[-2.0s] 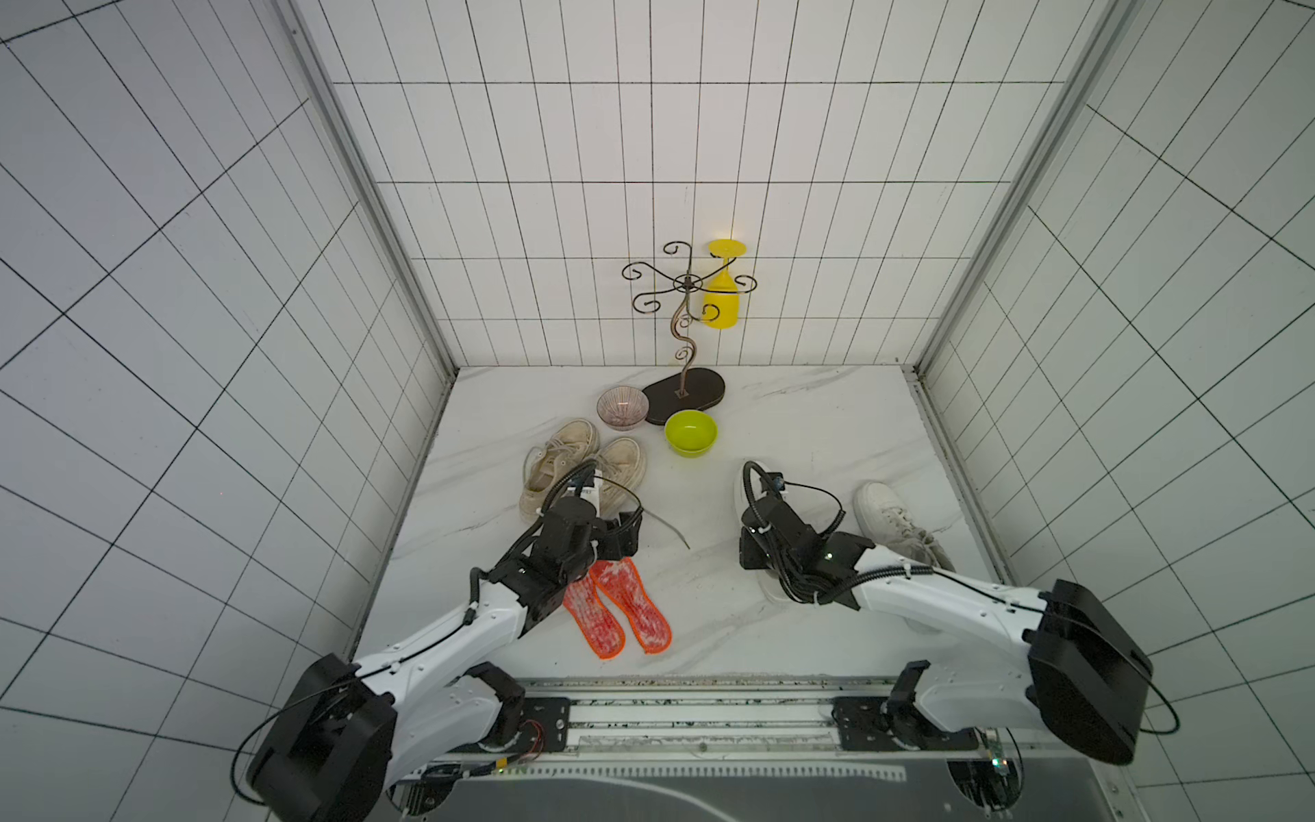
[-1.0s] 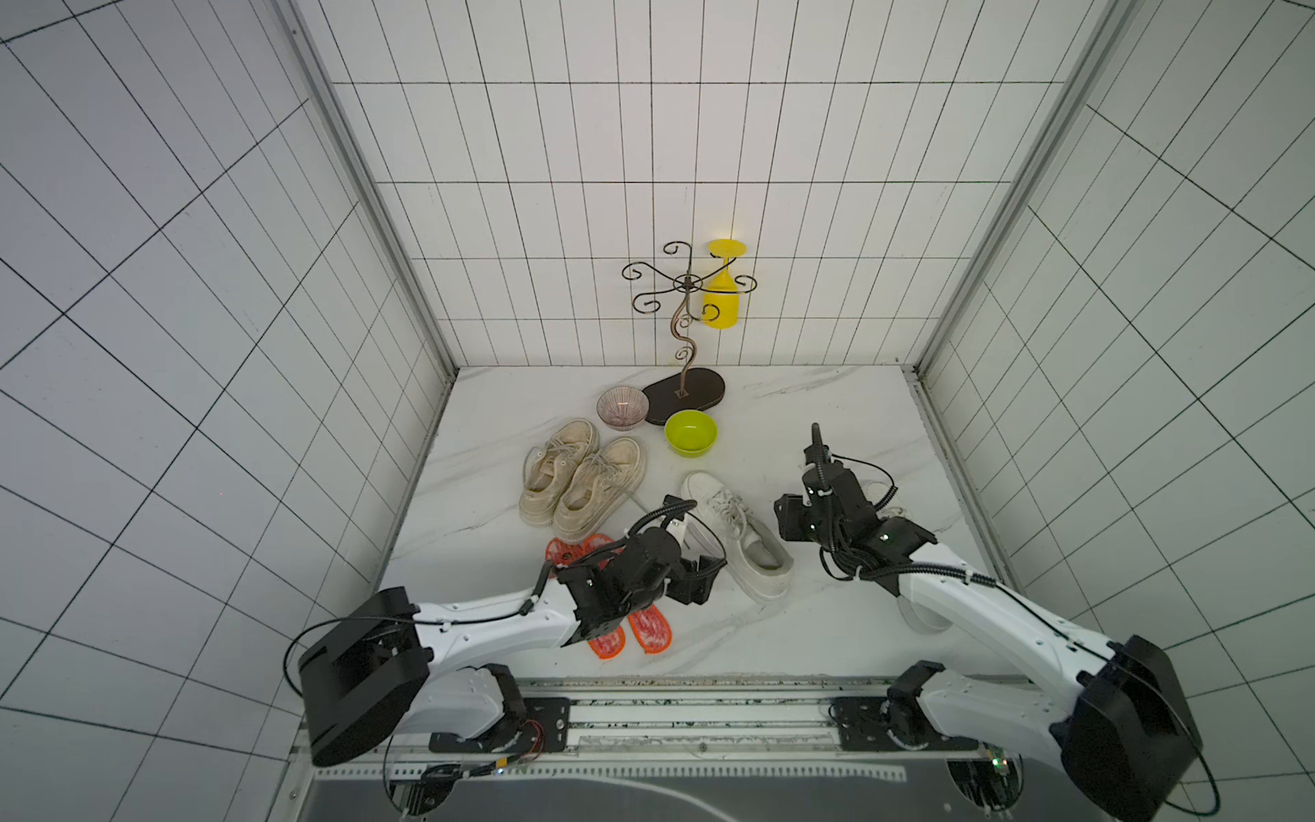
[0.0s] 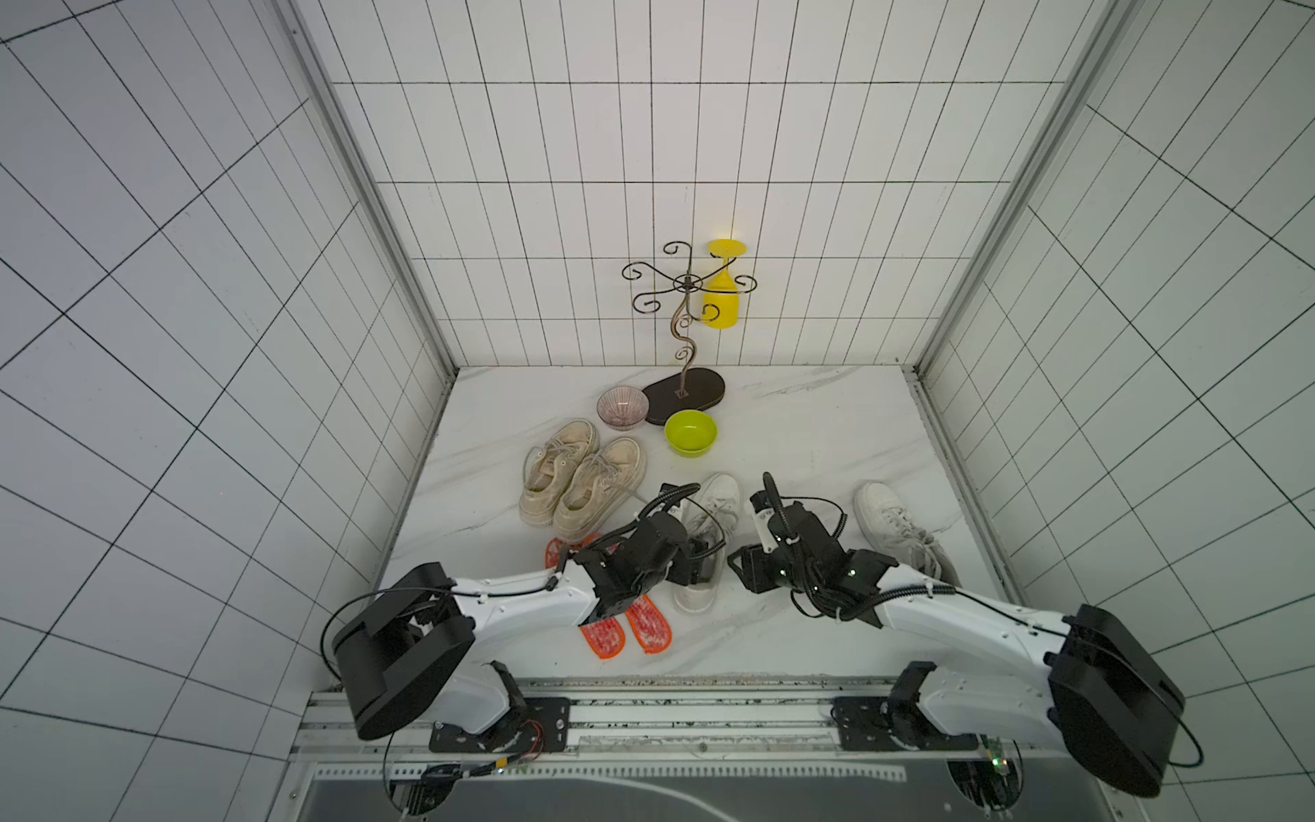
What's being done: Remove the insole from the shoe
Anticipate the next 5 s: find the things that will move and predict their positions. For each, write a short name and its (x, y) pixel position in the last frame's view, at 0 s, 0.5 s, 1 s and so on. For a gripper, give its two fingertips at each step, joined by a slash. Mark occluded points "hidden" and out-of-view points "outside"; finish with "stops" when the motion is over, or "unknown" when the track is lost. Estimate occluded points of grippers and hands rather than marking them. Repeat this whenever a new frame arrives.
white sneaker: (707, 540) (714, 546) (720, 552) (721, 554) (721, 555) (717, 551) (713, 549) (713, 549) (727, 567) (712, 552) (709, 549)
right gripper: (727, 559)/(744, 586) (734, 548)/(749, 572) (739, 537)/(753, 560) (736, 541)/(749, 558) (738, 545)/(746, 555) (763, 537)/(767, 549) (812, 528)/(814, 540) (836, 514)/(836, 526) (793, 488)/(799, 509) (747, 508)/(763, 532) (723, 528)/(740, 550)

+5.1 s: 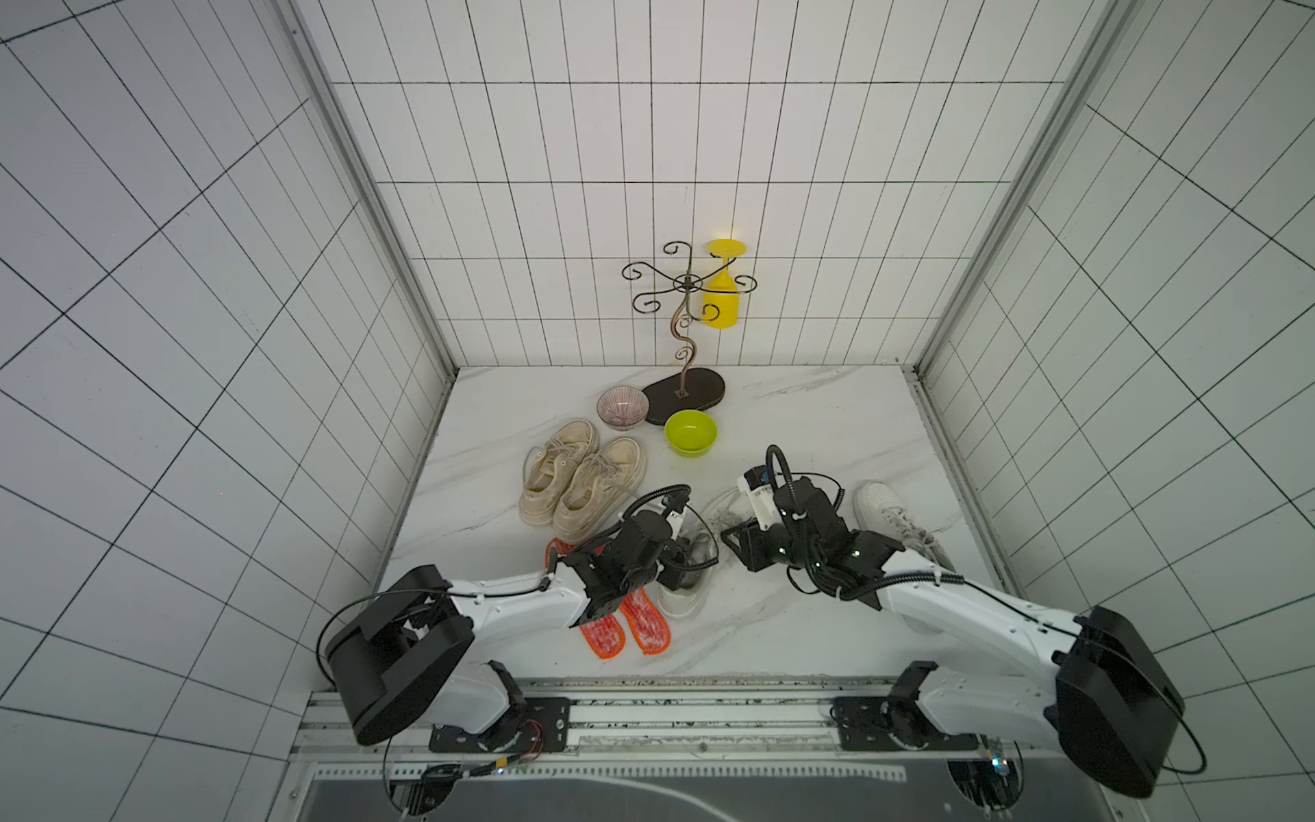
white sneaker: (709, 549) (709, 549) (704, 545) (697, 540) (709, 552) (724, 566) (729, 571) (734, 578) (742, 585) (735, 581) (715, 567)
left gripper: (703, 555)/(692, 580) (703, 555)/(692, 580) (699, 552)/(689, 577) (694, 549)/(684, 573) (703, 559)/(692, 583) (713, 573)/(701, 596) (717, 579)/(704, 601) (722, 586)/(706, 609) (726, 595)/(710, 617) (717, 592)/(702, 615) (699, 580)/(684, 604)
right gripper: (719, 532)/(736, 553) (722, 535)/(733, 548) (758, 527)/(763, 538) (815, 512)/(815, 524) (789, 522)/(795, 538) (743, 537)/(756, 559) (732, 544)/(745, 565) (746, 546)/(752, 560) (784, 522)/(786, 536) (822, 503)/(820, 517) (857, 495)/(853, 508)

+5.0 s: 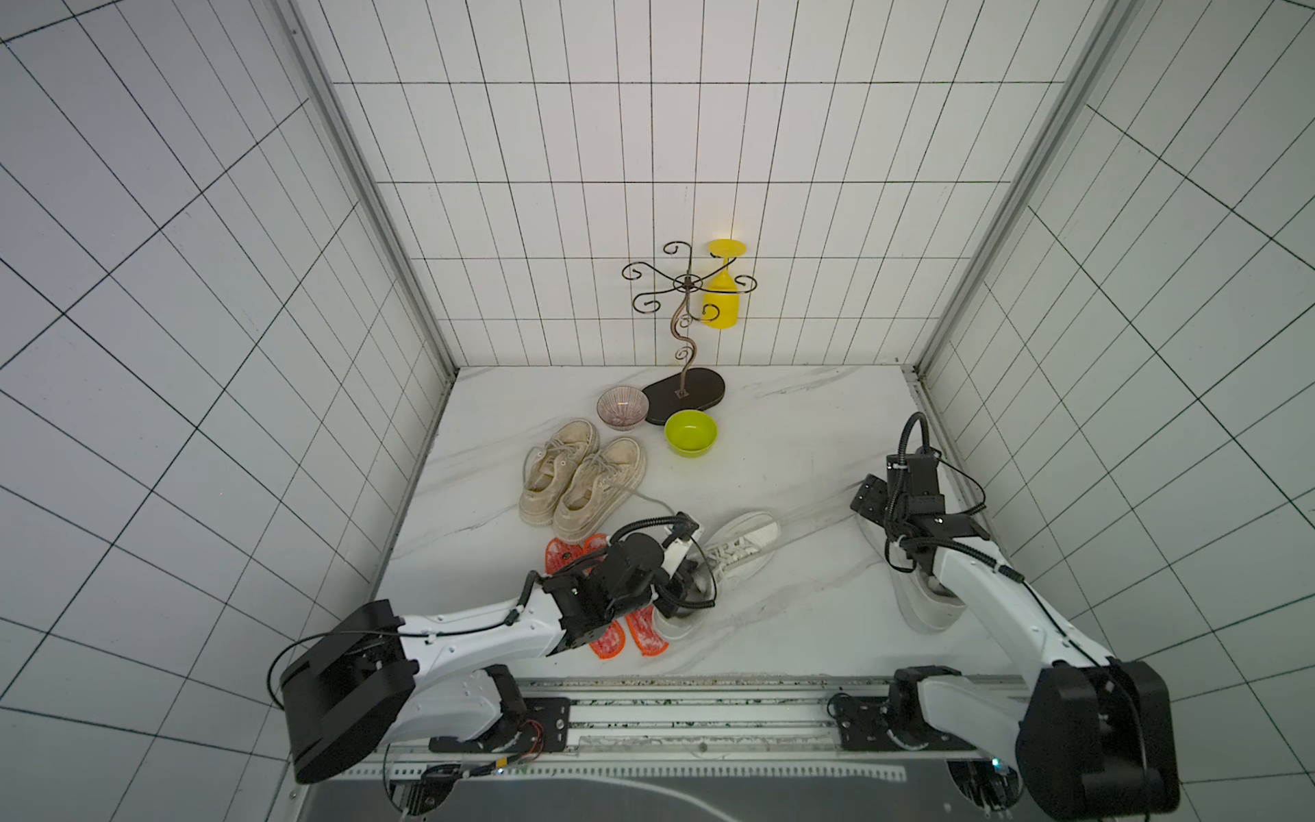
white sneaker: (715, 567) (705, 558) (722, 538) (740, 524) stops
left gripper: (699, 580)/(684, 604) (691, 566)/(678, 591) (720, 539)/(711, 563) (745, 521)/(737, 546) (742, 516)/(733, 538) (742, 514)/(732, 536) (732, 518)/(727, 536) (734, 526)/(727, 545) (735, 534)/(730, 550) stops
right gripper: (857, 495)/(853, 508) (861, 479)/(850, 503) (799, 486)/(798, 515) (749, 501)/(759, 528) (742, 513)/(750, 539) (744, 520)/(750, 543) (775, 512)/(775, 536) (766, 518)/(773, 545) (756, 529)/(765, 554) (749, 531)/(759, 554) (747, 517)/(757, 544)

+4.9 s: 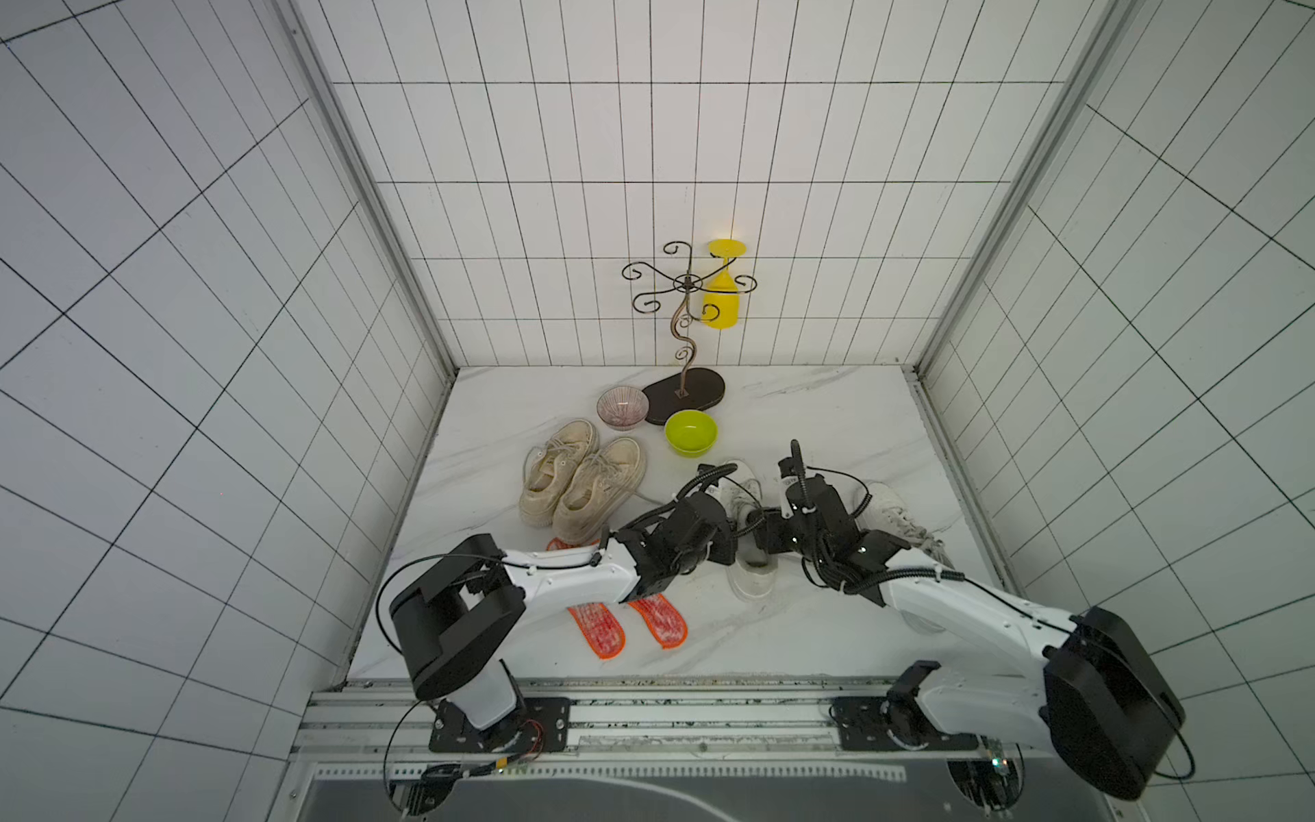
white sneaker: (748, 524) (752, 520) (752, 517) (750, 514) (751, 514) (753, 513) (753, 512) (753, 513) (754, 515) (754, 510) (755, 498)
left gripper: (738, 538)/(734, 555) (745, 529)/(739, 547) (746, 525)/(740, 543) (746, 520)/(740, 538) (748, 520)/(742, 538) (750, 520)/(744, 538) (746, 521)/(739, 538) (742, 522)/(736, 538) (742, 523)/(736, 540) (743, 515)/(736, 532) (748, 499)/(740, 516)

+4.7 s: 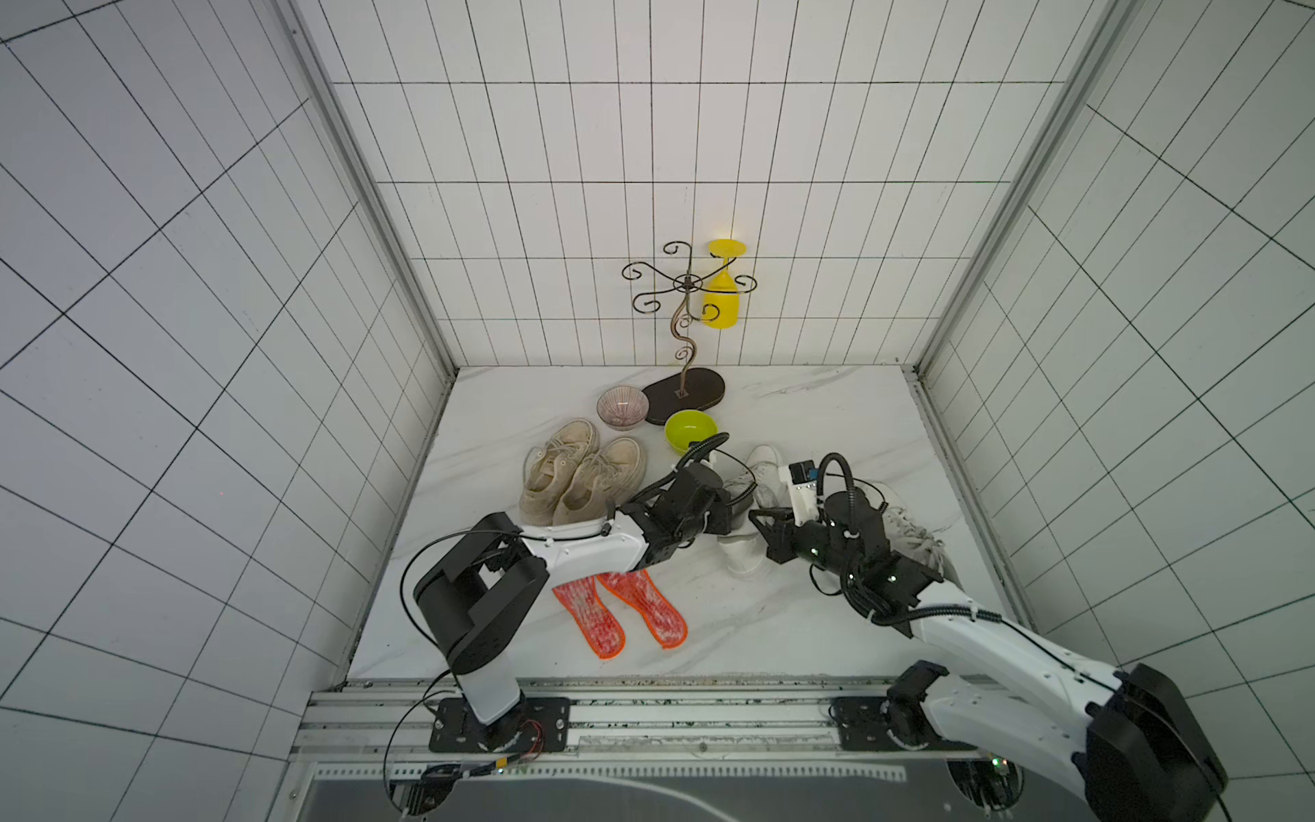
white sneaker: (754, 506) (756, 492) (758, 478) (760, 464) stops
white insole: (750, 518) (762, 516) (773, 515) (779, 519) (758, 547) (734, 559) (727, 578) (721, 580) (703, 584) stops
left gripper: (744, 508)/(736, 524) (751, 491)/(743, 509) (759, 475)/(750, 493) (763, 459)/(755, 477) (757, 439)/(749, 458) (697, 437)/(692, 469) (673, 440)/(669, 475) (667, 439)/(662, 474) (660, 438)/(656, 473) (651, 449)/(647, 483) (642, 460)/(638, 493)
right gripper: (748, 514)/(760, 532) (765, 514)/(776, 532) (782, 514)/(791, 532) (792, 519)/(800, 538) (774, 547)/(784, 564) (748, 556)/(758, 573) (737, 570)/(749, 589) (721, 575)/(741, 604) (710, 585)/(732, 614) (776, 552)/(785, 580) (842, 519)/(837, 546)

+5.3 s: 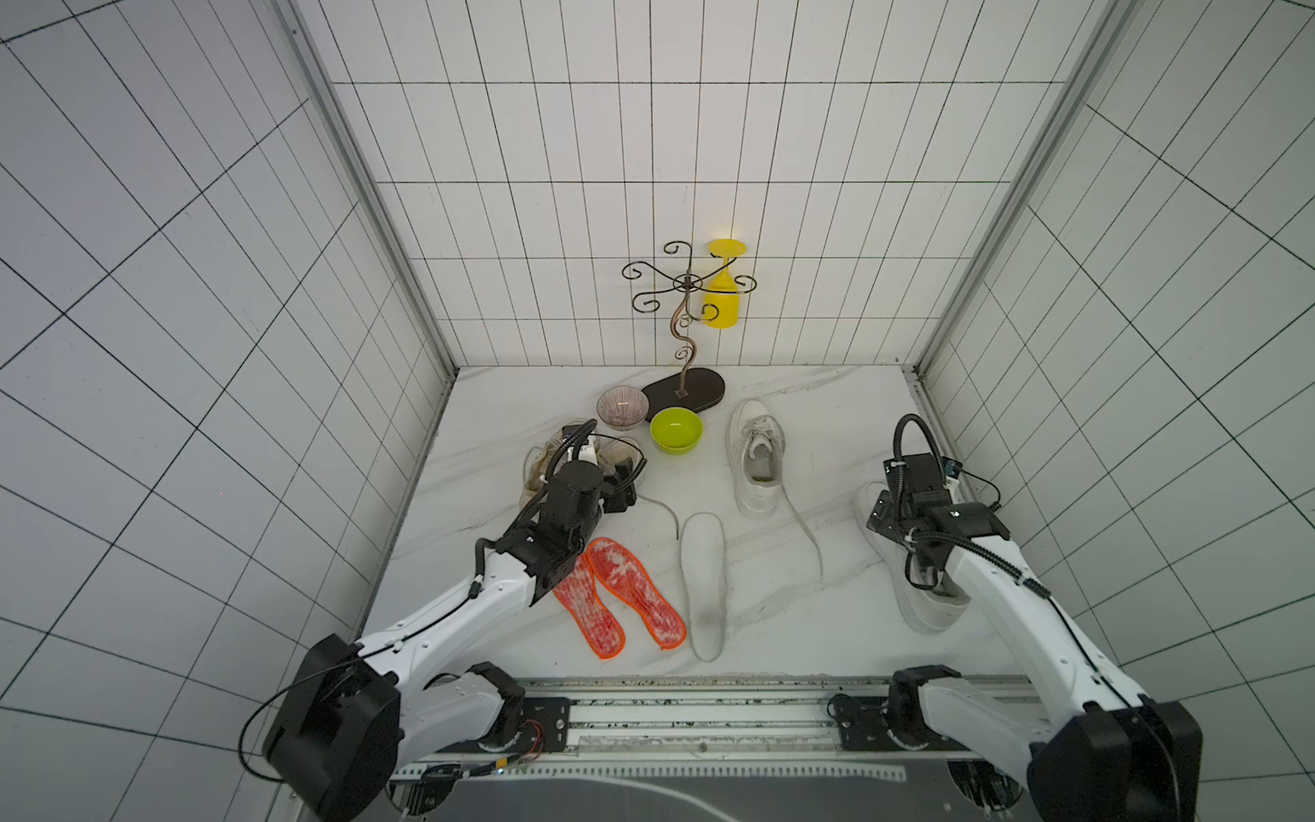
white sneaker: (908, 553) (908, 553) (908, 553) (881, 542) (867, 535) (867, 535) (866, 535) (865, 536) (841, 530) (811, 523) (781, 516)
left gripper: (637, 466)/(633, 499) (636, 466)/(632, 499) (635, 466)/(631, 499) (636, 468)/(632, 501) (683, 480)/(672, 513) (752, 499)/(737, 532) (805, 518)/(792, 547) (858, 537)/(848, 562) (843, 536)/(833, 560) (811, 530)/(801, 553) (779, 524)/(768, 547)
right gripper: (881, 499)/(869, 526) (880, 501)/(867, 526) (878, 503)/(865, 526) (851, 501)/(840, 522) (833, 493)/(822, 517) (847, 487)/(835, 516) (872, 487)/(859, 516) (897, 487)/(883, 516) (867, 496)/(860, 524) (824, 507)/(826, 534) (781, 518)/(791, 545)

